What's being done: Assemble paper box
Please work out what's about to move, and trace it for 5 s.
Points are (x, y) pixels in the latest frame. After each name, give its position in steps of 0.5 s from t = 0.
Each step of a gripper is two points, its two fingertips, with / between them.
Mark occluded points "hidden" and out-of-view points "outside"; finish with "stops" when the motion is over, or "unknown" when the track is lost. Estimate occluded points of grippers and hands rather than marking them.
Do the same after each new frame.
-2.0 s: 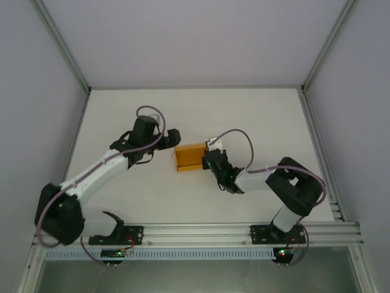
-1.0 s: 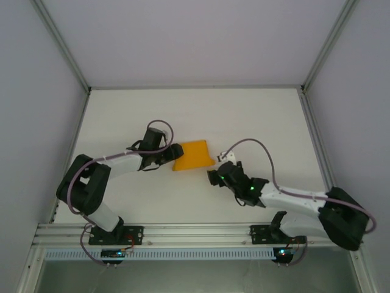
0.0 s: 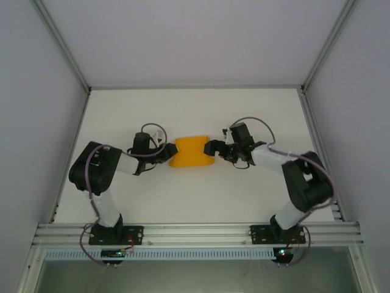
orange paper box: (192, 151) (192, 150) (203, 143) (221, 150) (222, 148) (221, 145) (212, 149) (200, 160) stops
robot's left gripper: (177, 150)/(180, 148) (177, 148)/(180, 146) (184, 131)/(199, 144) (205, 140)/(212, 162) (207, 142)/(210, 154) (204, 141)/(206, 150) (192, 155)/(193, 163) (189, 158)/(190, 166) (189, 158)/(191, 166) (188, 158)/(190, 166) (188, 153)/(192, 166)
robot's right gripper: (204, 150)/(219, 154) (197, 141)/(202, 146) (210, 135)/(214, 140) (229, 142)/(232, 150) (230, 140)/(233, 149) (245, 132)/(254, 148) (235, 140)/(254, 135) (217, 147)/(226, 141) (217, 149)/(217, 149) stops

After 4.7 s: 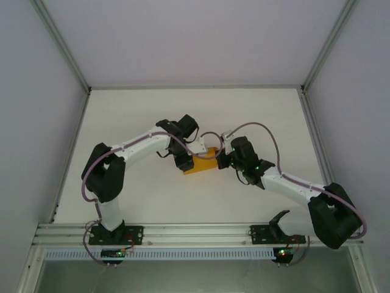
robot's left gripper: (188, 158)/(191, 165) (188, 147)/(196, 166) (173, 150)/(179, 157) (180, 150)/(180, 150) (178, 153)/(178, 153) (178, 152)/(179, 152) (180, 153)/(181, 153) (186, 152)/(186, 152) (181, 153)/(188, 155) (172, 151)/(192, 157) (184, 156)/(190, 156)
robot's right gripper: (215, 152)/(215, 152) (216, 151)/(216, 151) (215, 150)/(215, 150) (215, 151)/(215, 151) (212, 152)/(212, 152) (211, 152)/(211, 152) (211, 155)/(219, 153) (212, 144)/(230, 141) (213, 154)/(229, 154) (214, 153)/(227, 153) (214, 152)/(224, 153)

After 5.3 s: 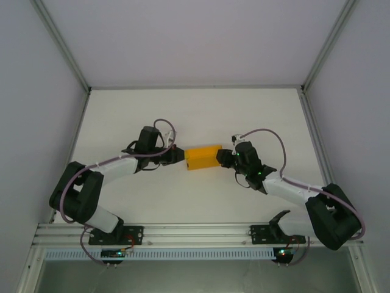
orange paper box: (204, 157) (204, 156) (204, 156) (205, 154) (208, 147) (208, 141) (205, 142) (204, 144) (203, 146) (200, 148) (200, 147)
robot's left gripper: (188, 155)/(188, 155) (185, 150)/(189, 149) (160, 130)/(179, 130) (156, 140)/(175, 140) (151, 149)/(171, 148) (148, 148)/(169, 148) (148, 150)/(168, 148) (181, 149)/(197, 144) (188, 146)/(203, 141) (185, 144)/(198, 140) (189, 141)/(196, 138)
robot's right gripper: (217, 153)/(221, 153) (221, 151)/(224, 151) (214, 139)/(233, 132) (205, 161)/(214, 141) (208, 156)/(209, 146) (204, 144)/(209, 132) (193, 155)/(207, 137) (209, 137)/(222, 132) (206, 141)/(215, 139) (204, 146)/(210, 146) (203, 145)/(210, 146)

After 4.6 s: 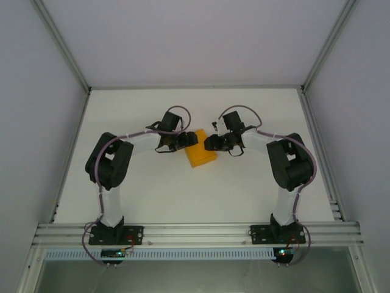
robot's left gripper: (185, 144)/(197, 140) (190, 140)/(196, 138) (190, 139)/(195, 137) (185, 145)/(197, 140) (185, 154)/(197, 151) (194, 153)/(196, 152) (194, 152)/(196, 151) (185, 154)/(196, 150) (164, 139)/(182, 136) (170, 135)/(187, 131) (190, 134)/(199, 131)
robot's right gripper: (203, 146)/(209, 146) (204, 145)/(210, 145) (204, 145)/(210, 145) (203, 145)/(209, 145) (203, 145)/(208, 145) (204, 144)/(210, 145) (205, 144)/(211, 145) (205, 145)/(214, 146) (207, 126)/(225, 125) (211, 134)/(226, 135) (206, 136)/(213, 137)

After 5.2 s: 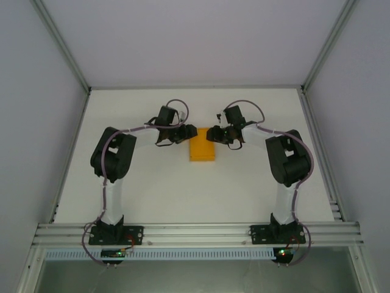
robot's left gripper: (191, 135)/(199, 132) (196, 131)/(197, 130) (194, 131)/(196, 130) (187, 139)/(199, 135) (191, 153)/(201, 150) (195, 154)/(201, 152) (198, 152)/(201, 150) (194, 150)/(203, 146) (185, 132)/(200, 126) (195, 131)/(200, 129) (198, 128)/(199, 128)

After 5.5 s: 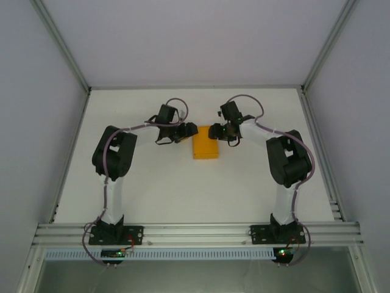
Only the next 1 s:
robot's left gripper: (190, 134)/(199, 130) (156, 125)/(175, 121) (106, 155)/(127, 150)
robot's right gripper: (210, 134)/(219, 134) (220, 125)/(240, 124) (256, 154)/(276, 155)

